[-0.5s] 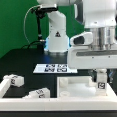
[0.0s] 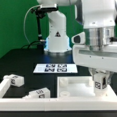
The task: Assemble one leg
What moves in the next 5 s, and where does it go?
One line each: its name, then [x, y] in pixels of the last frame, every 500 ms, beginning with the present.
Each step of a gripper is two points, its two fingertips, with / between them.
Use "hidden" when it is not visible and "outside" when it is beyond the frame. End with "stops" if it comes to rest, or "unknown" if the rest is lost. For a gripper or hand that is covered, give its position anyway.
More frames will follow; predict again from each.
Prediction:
gripper: [98, 82]/[105, 84] [99, 81]/[104, 84] [91, 80]/[111, 81] [93, 81]/[113, 79] [99, 81]/[108, 80] [97, 81]/[106, 82] [98, 80]/[103, 82] [99, 80]/[103, 82] [94, 79]/[113, 82] [91, 81]/[112, 81] [94, 81]/[111, 81]

